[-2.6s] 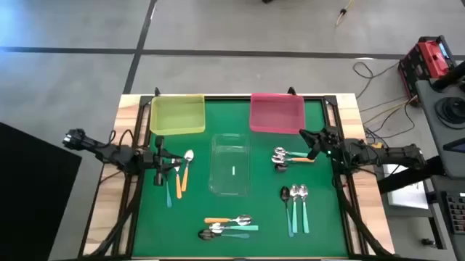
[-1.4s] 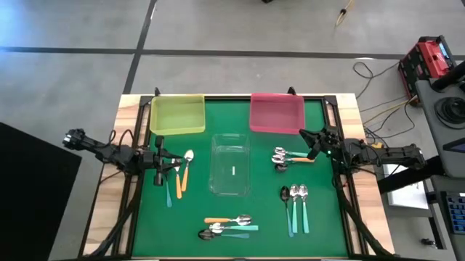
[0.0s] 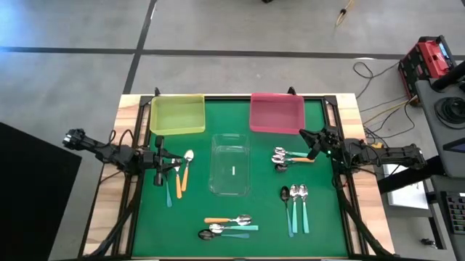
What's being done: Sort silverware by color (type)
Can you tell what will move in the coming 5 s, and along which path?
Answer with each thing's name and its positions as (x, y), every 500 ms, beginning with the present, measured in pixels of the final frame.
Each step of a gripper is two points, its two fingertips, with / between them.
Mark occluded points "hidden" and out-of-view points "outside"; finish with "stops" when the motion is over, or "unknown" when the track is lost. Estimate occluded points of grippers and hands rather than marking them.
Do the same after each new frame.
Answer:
robot's left gripper: (183, 158)/(182, 162) (183, 158)/(182, 162) (183, 158)/(182, 162) (176, 150)/(176, 154) (174, 149)/(173, 152) (183, 148)/(183, 152) (194, 135)/(195, 139) (198, 120)/(199, 124) (183, 108)/(186, 112) stops
robot's right gripper: (296, 133)/(297, 133) (296, 133)/(297, 133) (296, 133)/(297, 133) (297, 132)/(297, 132) (292, 140)/(292, 140) (288, 135)/(288, 135) (287, 132)/(287, 132) (280, 136)/(281, 135) (293, 144)/(293, 143) (289, 157)/(289, 157) (294, 156)/(294, 155)

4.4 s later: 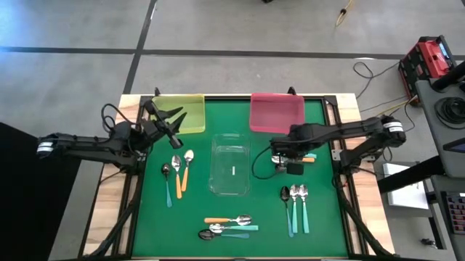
robot's right gripper: (292, 154)/(292, 153) (293, 155)/(294, 155) (292, 157)/(292, 156) (291, 161)/(292, 155) (292, 162)/(293, 157) (291, 161)/(292, 159) (292, 161)/(292, 160) (289, 158)/(289, 158) (286, 158)/(286, 158) (286, 161)/(287, 155) (287, 162)/(288, 157)

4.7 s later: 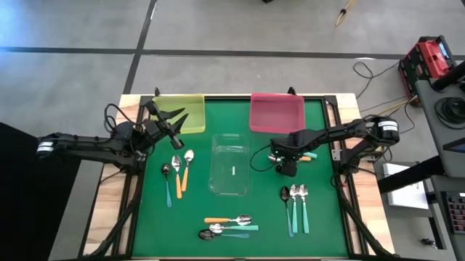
orange-handled silver spoon: (289, 157) (286, 155) (283, 153) (263, 149) (240, 145) (226, 149) (220, 150) (222, 157) (228, 158) (229, 161) (230, 164)
robot's left gripper: (185, 109)/(188, 113) (185, 109)/(188, 113) (185, 109)/(188, 113) (184, 109)/(187, 113) (179, 108)/(181, 112) stops
robot's right gripper: (287, 162)/(288, 155) (287, 161)/(287, 159) (281, 155)/(281, 154) (254, 141)/(254, 140) (231, 144)/(231, 143) (221, 147)/(221, 146) (217, 146)/(218, 146) (219, 155)/(220, 155) (226, 155)/(227, 155) (227, 157)/(228, 157) (229, 161)/(230, 161)

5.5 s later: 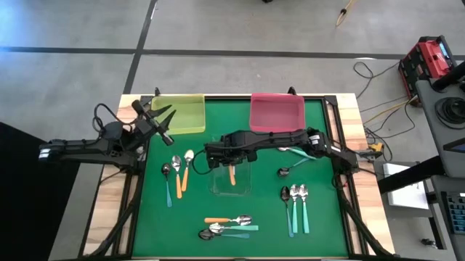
orange-handled silver spoon: (230, 162) (232, 162) (236, 163) (234, 164) (233, 165) (234, 165) (235, 166) (236, 166) stops
robot's right gripper: (229, 160)/(230, 160) (232, 160)/(233, 160) (236, 162)/(237, 161) (235, 162)/(236, 162) (232, 163)/(233, 163) (232, 163)/(233, 163) (235, 164)/(236, 164) stops

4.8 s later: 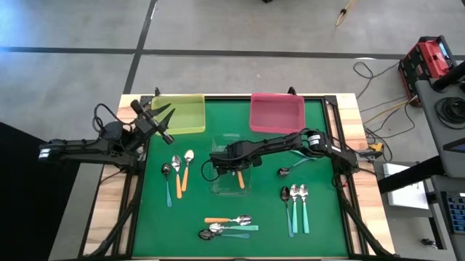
robot's left gripper: (172, 104)/(175, 108) (171, 104)/(175, 108) (171, 104)/(175, 108) (171, 104)/(175, 108) (171, 104)/(174, 108) (182, 121)/(183, 125) (192, 121)/(193, 125) (186, 114)/(187, 119) stops
robot's right gripper: (237, 165)/(238, 165) (237, 166)/(238, 165) (232, 166)/(238, 164) (223, 164)/(228, 161) (228, 168)/(230, 162) (244, 161)/(245, 156) (271, 141)/(272, 140) (280, 142)/(281, 141) (277, 133)/(278, 132) stops

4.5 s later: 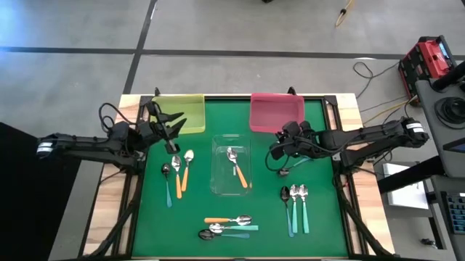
robot's right gripper: (276, 134)/(277, 134) (276, 134)/(277, 134) (276, 135)/(277, 134) (278, 132)/(279, 132) (281, 132)/(282, 131) (281, 133)/(282, 132) (284, 141)/(285, 140) (292, 142)/(293, 141) (292, 147)/(293, 146) stops

